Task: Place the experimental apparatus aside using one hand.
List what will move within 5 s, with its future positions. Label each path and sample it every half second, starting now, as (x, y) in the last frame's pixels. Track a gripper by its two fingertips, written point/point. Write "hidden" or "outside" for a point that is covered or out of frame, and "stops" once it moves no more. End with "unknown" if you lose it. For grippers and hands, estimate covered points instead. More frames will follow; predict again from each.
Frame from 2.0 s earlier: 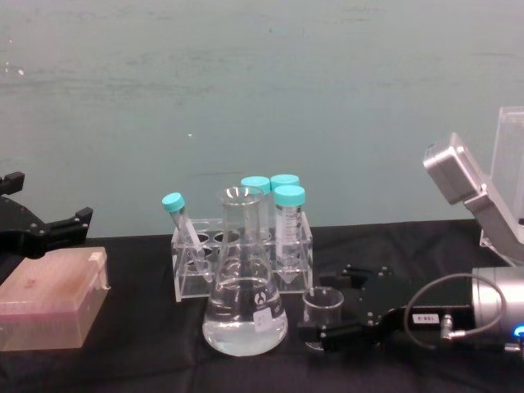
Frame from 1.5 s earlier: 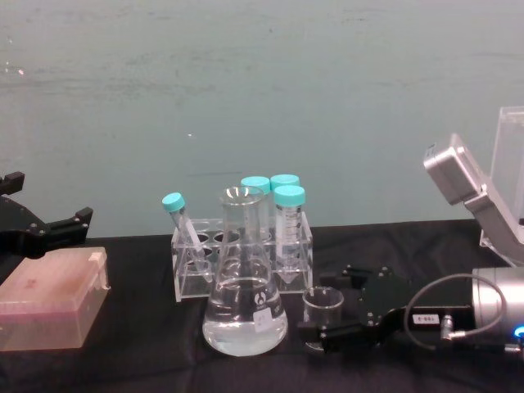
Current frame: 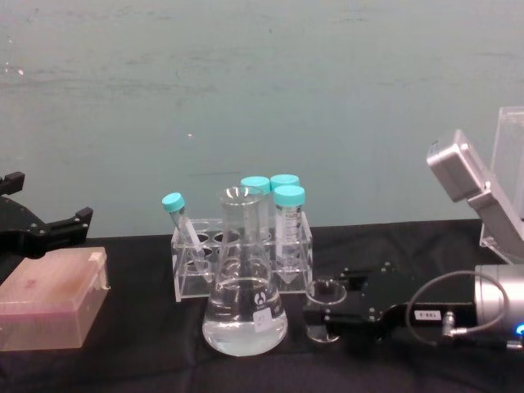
small glass beaker: (325, 310) (349, 272) (372, 236) (387, 216) (405, 207) (425, 206) (438, 208) (451, 214) (456, 221) (458, 226) (458, 228)
robot's right gripper: (307, 309)/(319, 283) (322, 276)/(337, 253) (356, 227)/(375, 209) (368, 208)/(390, 194) (387, 199)/(413, 188) (412, 195)/(441, 187) (421, 198)/(450, 191) (434, 205)/(465, 197) (439, 213)/(469, 205) (441, 216)/(471, 209) (441, 219)/(471, 212)

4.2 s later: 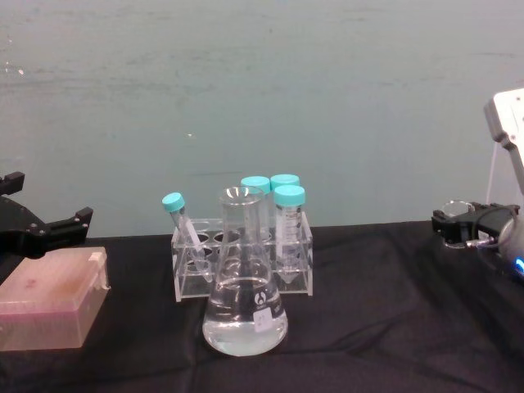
small glass beaker: (458, 224) (458, 227) (458, 228) (458, 229) (458, 229) (456, 234) (454, 241) stops
robot's right gripper: (440, 215)/(471, 207) (440, 217)/(470, 210) (441, 219)/(471, 212) (440, 221)/(470, 215) (440, 220)/(470, 214) (435, 221)/(475, 213) (428, 223)/(483, 211) (427, 219)/(482, 207) (414, 191)/(470, 175) (395, 165)/(451, 147) (373, 171)/(424, 148)

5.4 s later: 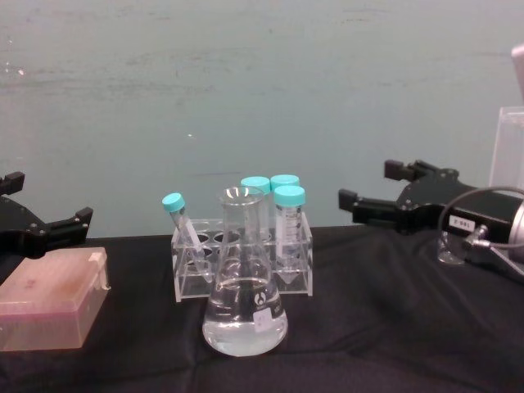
robot's right gripper: (340, 199)/(384, 169) (309, 239)/(345, 204) (291, 256)/(322, 217) (279, 251)/(308, 211) (264, 243)/(292, 204) (248, 237)/(276, 200) (235, 234)/(262, 199) (226, 229)/(254, 197) (219, 230)/(248, 199) stops

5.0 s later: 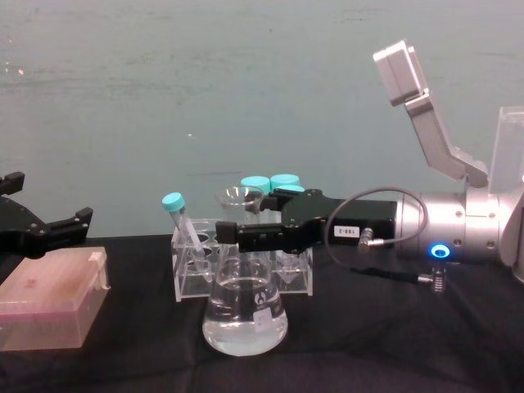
conical flask with clear liquid: (245, 279) (246, 278) (246, 277) (250, 268) (255, 260) (275, 247) (309, 240) (348, 235) (380, 231) (410, 231) (435, 232)
robot's right gripper: (219, 229)/(247, 199) (224, 222)/(240, 205) (226, 220)/(240, 206) (227, 219)/(241, 204) (237, 205)/(251, 191) (261, 188)/(276, 175) (294, 181)/(310, 169) (334, 177)/(352, 166) (367, 173)/(387, 164) (405, 172)/(427, 164) (422, 177)/(445, 170)

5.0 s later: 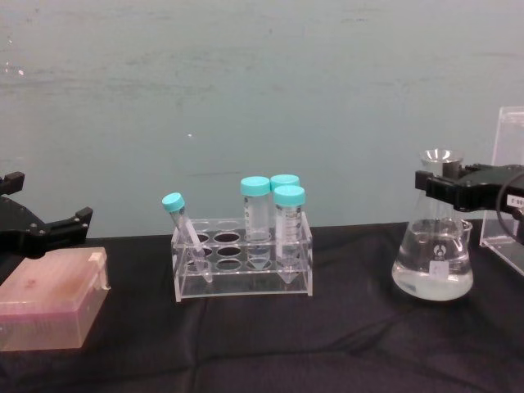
conical flask with clear liquid: (435, 232) (448, 234) (460, 232) (468, 234) (474, 236) (474, 236) (477, 240) stops
robot's right gripper: (422, 177)/(445, 170) (436, 180)/(459, 173) (450, 176)/(473, 170) (456, 179)/(480, 173) (462, 181)/(487, 175) (462, 180)/(486, 174) (465, 186)/(489, 180) (466, 188)/(490, 182) (465, 188)/(490, 182) (456, 191)/(497, 180) (451, 193)/(504, 179)

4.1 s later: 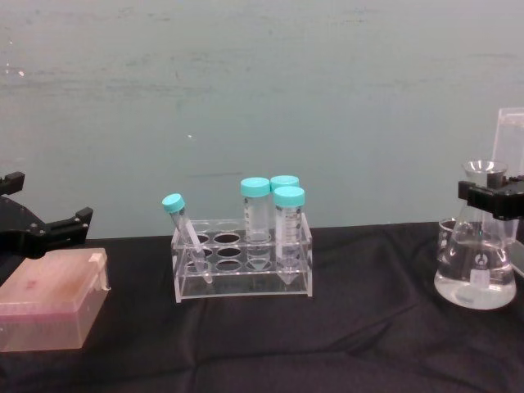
robot's right gripper: (465, 188)/(489, 182) (454, 192)/(499, 180) (451, 193)/(504, 179) (448, 183)/(503, 166) (453, 161)/(509, 142) (459, 126)/(517, 105) (452, 99)/(508, 76) (444, 107)/(494, 82) (462, 156)/(508, 134) (486, 212)/outside (498, 269)/outside

